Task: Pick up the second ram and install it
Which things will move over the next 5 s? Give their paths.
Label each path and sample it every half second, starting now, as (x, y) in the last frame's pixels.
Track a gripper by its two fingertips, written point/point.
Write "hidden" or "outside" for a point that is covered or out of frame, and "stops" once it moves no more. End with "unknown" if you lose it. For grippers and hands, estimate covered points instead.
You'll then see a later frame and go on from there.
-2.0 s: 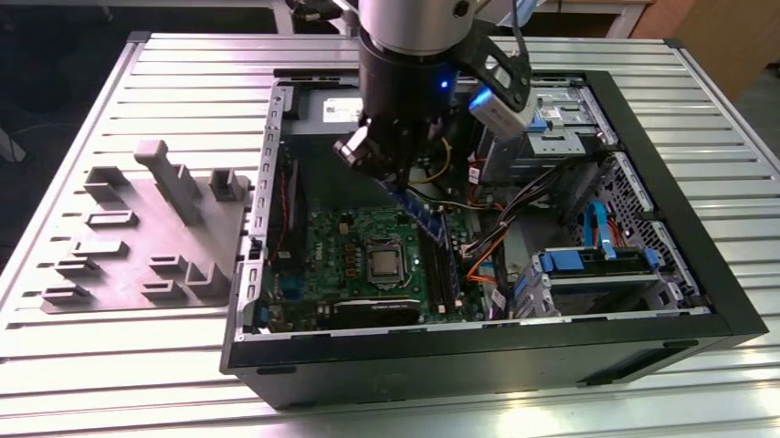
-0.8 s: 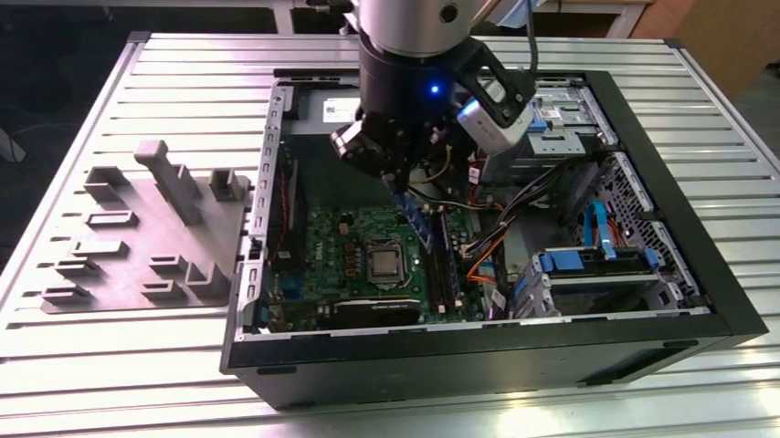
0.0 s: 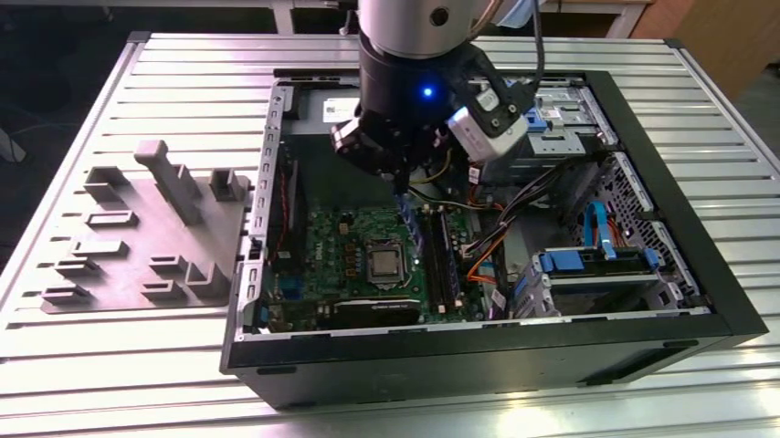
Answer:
blue RAM stick: (401, 196) (401, 196) (401, 196) (401, 196) (403, 196) (409, 196) (414, 197) (418, 200) (422, 204) (427, 207) (430, 210)
gripper: (392, 198)/(390, 199) (392, 199)/(391, 199) (393, 199)/(391, 200) (393, 200)/(392, 200) (394, 200)/(393, 200) (401, 199)/(399, 200) (406, 199)/(405, 200) (409, 201)/(407, 201) (411, 204)/(409, 204) (417, 206)/(416, 206) (422, 210)/(420, 210)

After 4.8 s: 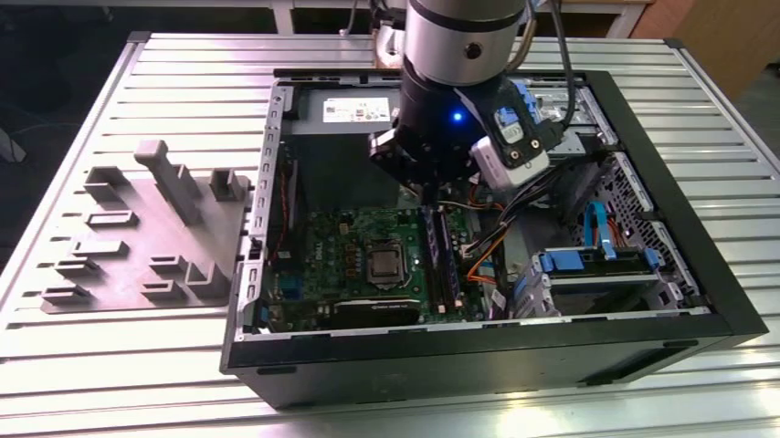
blue RAM stick: (429, 209) (431, 211) (433, 214) (434, 216) (434, 217) (435, 218) (435, 219) stops
gripper: (420, 208)/(418, 209) (423, 211)/(422, 212) (425, 214)/(423, 214) (425, 215)/(424, 215) (428, 216)/(426, 216) (427, 217)/(426, 217) stops

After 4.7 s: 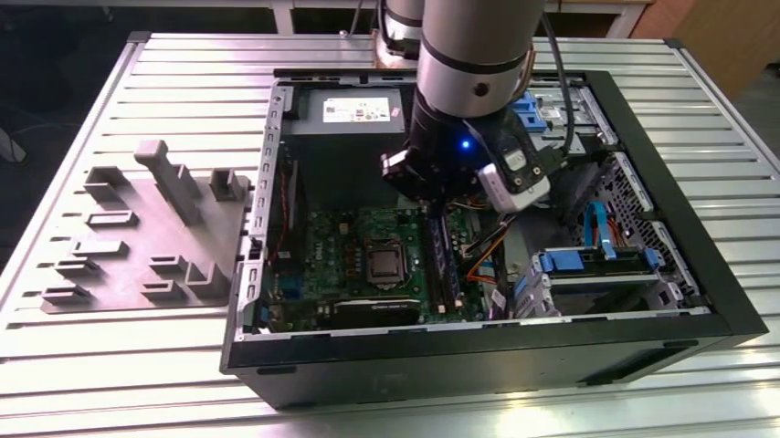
blue RAM stick: (436, 224) (436, 226) (436, 229) (437, 230) (440, 231) (440, 234) (440, 237) stops
gripper: (427, 222)/(426, 222) (428, 224)/(427, 224) (428, 227)/(426, 227) (428, 229)/(426, 229) (430, 231)/(429, 231) (431, 233)/(430, 233) (431, 237)/(430, 237) stops

